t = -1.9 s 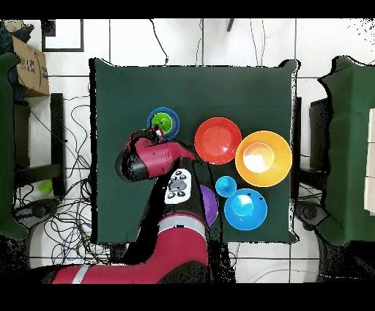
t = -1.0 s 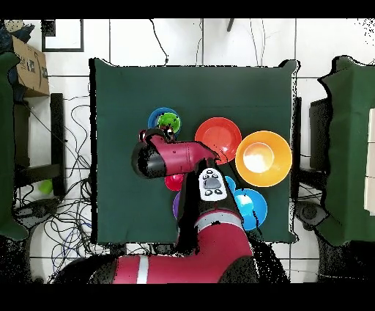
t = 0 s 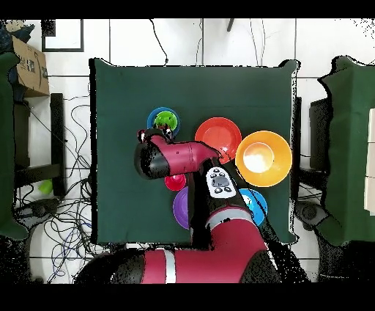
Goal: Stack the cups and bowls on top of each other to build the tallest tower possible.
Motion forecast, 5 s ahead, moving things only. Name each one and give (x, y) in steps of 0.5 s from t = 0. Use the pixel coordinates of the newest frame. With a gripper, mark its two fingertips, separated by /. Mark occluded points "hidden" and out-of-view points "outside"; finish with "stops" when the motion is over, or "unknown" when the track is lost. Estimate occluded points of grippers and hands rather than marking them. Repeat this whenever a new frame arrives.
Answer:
green cup: (166, 121) (163, 121) (159, 122) (154, 123) (145, 133) (147, 131) (159, 127) (164, 126) stops
dark blue bowl: (163, 123) (163, 123) (163, 123) (160, 123) (151, 127) (154, 125) (159, 123) (161, 122) stops
gripper: (156, 124)/(156, 124) (153, 124)/(153, 124) (150, 125)/(150, 125) (139, 127)/(149, 125) (137, 134)/(140, 133) (139, 133)/(140, 132) (149, 125)/(149, 125) (148, 125)/(159, 122) (145, 124)/(156, 122) (142, 124)/(153, 121) (142, 124)/(153, 121)

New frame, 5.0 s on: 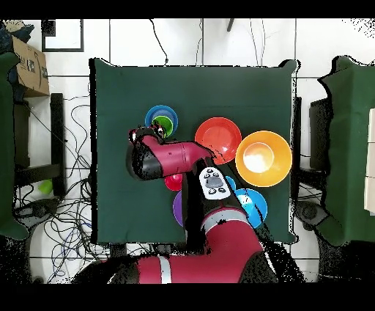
gripper: (142, 124)/(153, 121) (142, 124)/(153, 121) (142, 124)/(153, 122) (141, 124)/(153, 122) (140, 124)/(151, 122) (138, 125)/(149, 122) (137, 133)/(148, 130) (144, 149)/(156, 145) (156, 147)/(169, 145) (160, 135)/(174, 132) (158, 125)/(171, 122)

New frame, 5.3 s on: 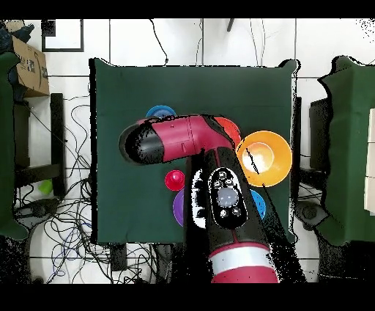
gripper: (157, 124)/(169, 120) (154, 130)/(166, 126) (154, 133)/(165, 129) (159, 134)/(170, 131) (164, 136)/(175, 132) (160, 133)/(170, 130) (158, 133)/(168, 129) (160, 131)/(171, 127) (167, 120)/(178, 116) (165, 109)/(176, 105) (161, 105)/(172, 101)

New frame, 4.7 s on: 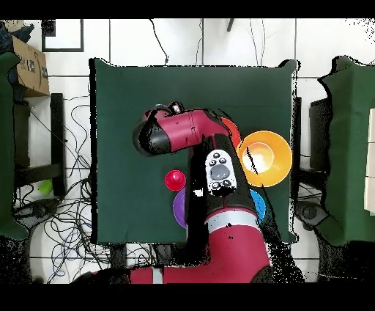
gripper: (163, 107)/(174, 103) (162, 106)/(173, 102) (169, 99)/(181, 96) (169, 95)/(181, 92) (168, 114)/(180, 111) (166, 121)/(177, 118) (163, 125)/(174, 121) stops

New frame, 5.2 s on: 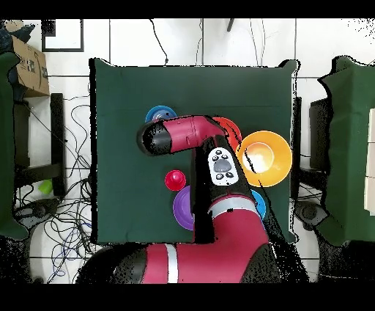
gripper: (162, 127)/(173, 124) (162, 126)/(173, 123) (163, 126)/(174, 123) (163, 120)/(174, 117) (164, 116)/(175, 113) (165, 116)/(177, 113) (167, 117)/(179, 115) (161, 112)/(174, 110) (161, 114)/(175, 112) (198, 104)/(212, 102) (221, 104)/(234, 101)

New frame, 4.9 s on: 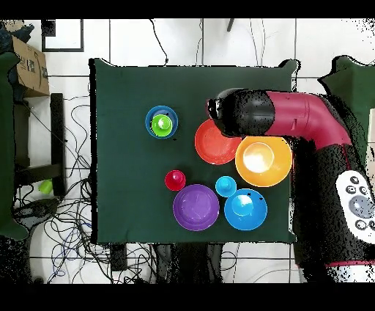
gripper: (221, 104)/(234, 101) (211, 107)/(224, 103) (201, 112)/(213, 108) (196, 119)/(207, 115) (193, 127)/(204, 122) (200, 136)/(209, 130) (203, 139)/(212, 132) (212, 139)/(222, 134) (204, 142)/(215, 137) (191, 149)/(200, 143) (185, 148)/(195, 142)

